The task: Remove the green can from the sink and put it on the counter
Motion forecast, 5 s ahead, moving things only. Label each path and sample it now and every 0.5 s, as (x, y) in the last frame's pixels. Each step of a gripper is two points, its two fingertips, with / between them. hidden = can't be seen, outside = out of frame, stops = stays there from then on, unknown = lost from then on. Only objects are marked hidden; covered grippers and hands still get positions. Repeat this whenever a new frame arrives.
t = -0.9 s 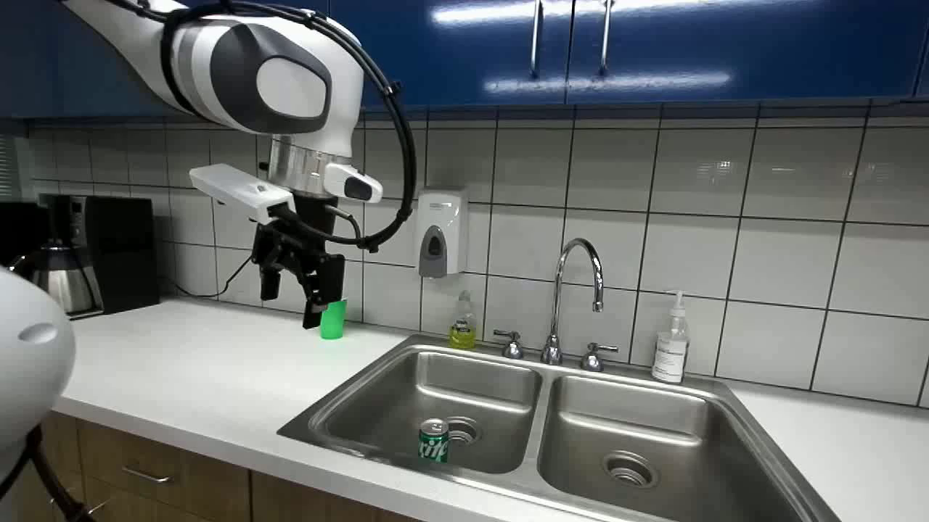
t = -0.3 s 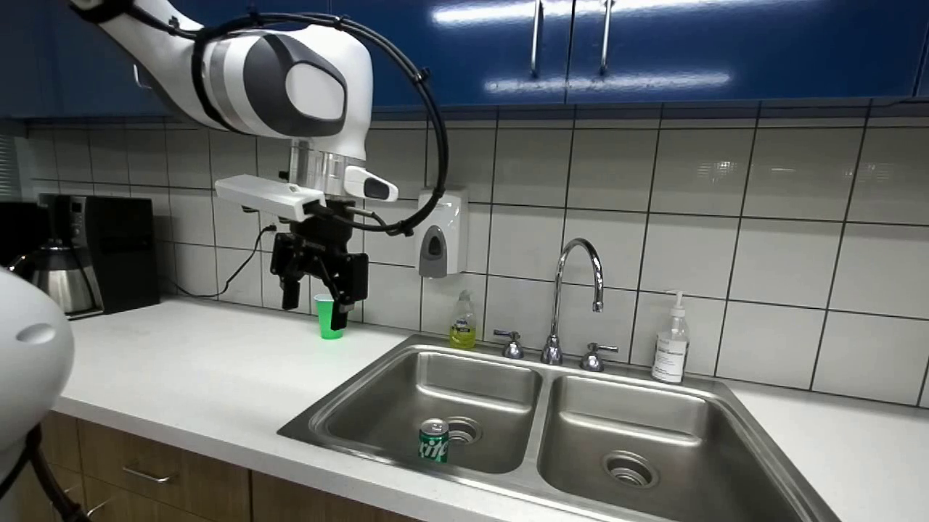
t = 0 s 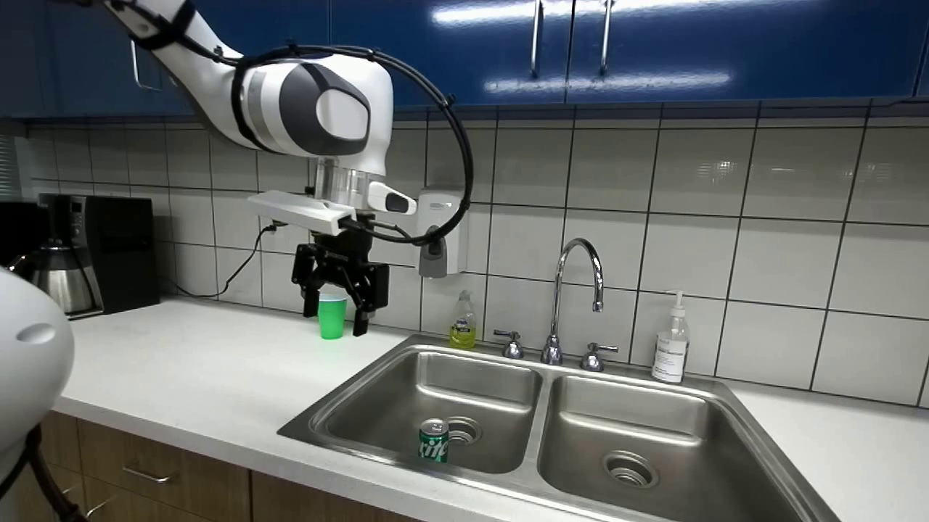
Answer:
gripper: (359, 334)/(311, 318) (407, 364)/(361, 349) (435, 401)/(391, 387) (441, 435)/(396, 420) (439, 445)/(396, 429) (446, 446)/(404, 431) (454, 447)/(412, 433) (448, 447)/(407, 433) (448, 449)/(408, 435) (443, 450)/(415, 440) (440, 440)/(412, 431)

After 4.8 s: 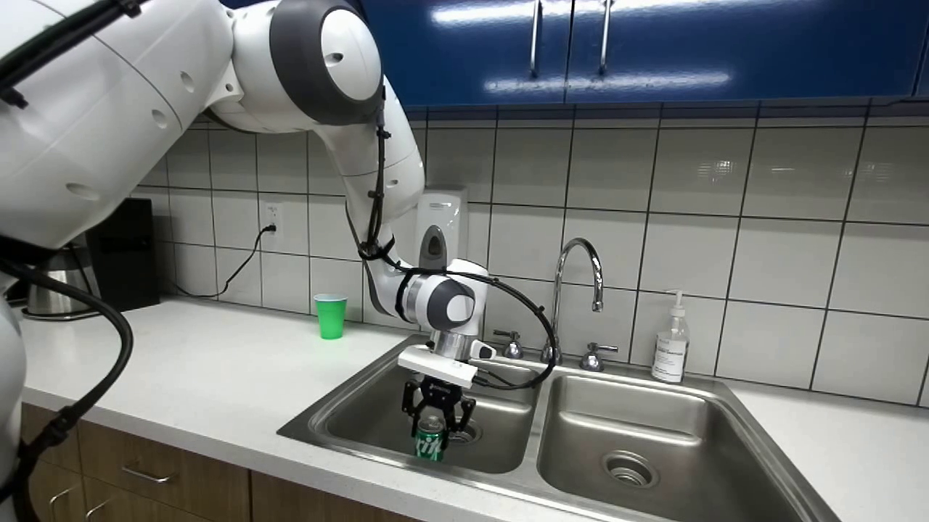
green soda can: (430, 441) (409, 414) (389, 387) (345, 366) (302, 345) (286, 355) (270, 366) (257, 374) stops
gripper: (443, 448)/(415, 439) (430, 419)/(402, 411) (403, 386)/(374, 379) (370, 350)/(338, 344) (319, 341)/(285, 338) (279, 350)/(244, 347) (273, 362)/(239, 361) (274, 367)/(240, 366) (279, 364)/(234, 362) (282, 339)/(233, 337) (284, 320)/(233, 318)

